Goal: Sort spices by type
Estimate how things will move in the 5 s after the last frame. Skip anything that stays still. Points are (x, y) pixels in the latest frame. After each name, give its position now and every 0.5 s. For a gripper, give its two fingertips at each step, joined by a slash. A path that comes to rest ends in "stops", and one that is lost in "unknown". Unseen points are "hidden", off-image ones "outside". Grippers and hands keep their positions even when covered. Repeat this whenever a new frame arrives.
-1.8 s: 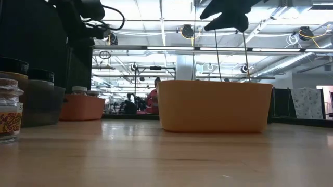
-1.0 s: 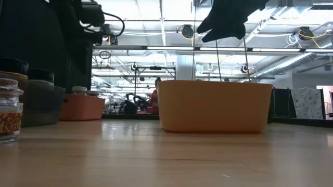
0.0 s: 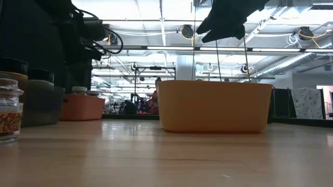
robot's left gripper: (80, 87)/(80, 87) (71, 93)/(71, 93) (69, 84)/(69, 84) (66, 89)/(66, 89) (62, 83)/(62, 83) (96, 46)/(96, 46) (110, 29)/(110, 29) (110, 29)/(110, 29) (112, 35)/(112, 35) stops
robot's right gripper: (197, 34)/(202, 41) (197, 34)/(203, 41) (197, 34)/(203, 41) (197, 34)/(203, 41) (196, 35)/(203, 44) (196, 45)/(204, 54) (207, 41)/(213, 46) (233, 35)/(238, 41) outside outside outside

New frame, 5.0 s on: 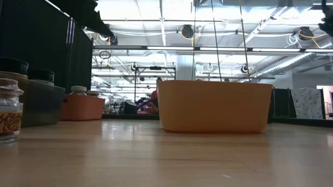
robot's left gripper: (112, 36)/(112, 36) (112, 36)/(112, 36) (112, 36)/(112, 36) (112, 36)/(112, 36) (112, 36)/(112, 36) (112, 36)/(112, 36) (112, 36)/(112, 36) (112, 36)/(112, 36) (112, 36)/(112, 36) (112, 36)/(112, 36) (123, 30)/(123, 30)
robot's right gripper: outside outside outside (267, 32)/(279, 37) (228, 67)/(234, 70) (237, 89)/(242, 90) (231, 101)/(235, 102) (227, 106)/(231, 105) (226, 105)/(231, 105) (221, 86)/(226, 87) (225, 46)/(226, 48)

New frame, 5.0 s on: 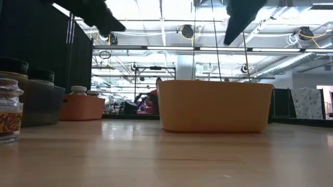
robot's left gripper: (123, 30)/(123, 30) (132, 61)/(132, 61) (150, 86)/(150, 86) (155, 93)/(155, 93) (158, 92)/(158, 92) (148, 53)/(148, 53) (123, 11)/(122, 10) (117, 5)/(117, 5) (114, 13)/(114, 13) (114, 12)/(114, 12) (115, 10)/(114, 10)
robot's right gripper: (225, 46)/(226, 48) (226, 38)/(226, 38) (221, 32)/(221, 32) (220, 32)/(220, 32) (220, 32)/(220, 32) (227, 53)/(227, 53) (217, 47)/(217, 47) (244, 60)/(244, 60) (255, 81)/(256, 81) (250, 86)/(258, 85) (260, 106)/(267, 103)

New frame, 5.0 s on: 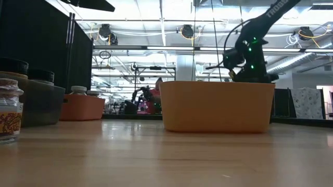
dark rectangular spice tin: hidden hidden (254, 80) (203, 45) (163, 38) (151, 34) hidden hidden hidden hidden hidden
robot's left gripper: (115, 10)/(114, 10) (115, 9)/(115, 9) (120, 7)/(120, 7) (135, 15)/(134, 15) (144, 33)/(140, 30) (152, 38)/(149, 37) (152, 31)/(151, 30) outside outside outside outside
robot's right gripper: (260, 106)/(267, 103) (259, 110)/(262, 110) (256, 78)/(258, 78) (207, 40)/(209, 42) (163, 41)/(165, 42) (155, 33)/(157, 35) (164, 4)/(169, 12) outside/(171, 3) outside outside outside

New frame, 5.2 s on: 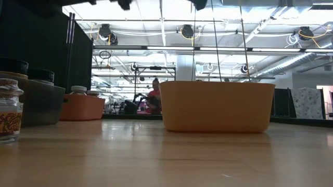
dark rectangular spice tin: hidden (168, 3) (168, 3) (167, 4) (150, 4) (122, 2) hidden hidden hidden hidden hidden
robot's right gripper: outside (174, 5)/(175, 11) (173, 7)/(173, 13) (173, 8)/(173, 13) (174, 4)/(173, 12) outside/(187, 15) outside/(187, 15) outside/(184, 14) outside/(182, 19) (180, 1)/(181, 21) (180, 1)/(181, 21)

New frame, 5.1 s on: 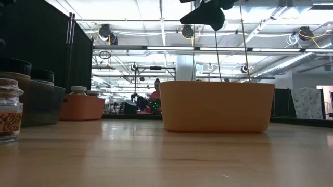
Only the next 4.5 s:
robot's right gripper: (180, 1)/(181, 21) (180, 1)/(181, 21) (180, 1)/(181, 21) (180, 2)/(181, 21) (179, 1)/(182, 20) outside/(182, 14) outside/(182, 14) outside/(182, 14) outside/(182, 14) (188, 3)/(188, 22)

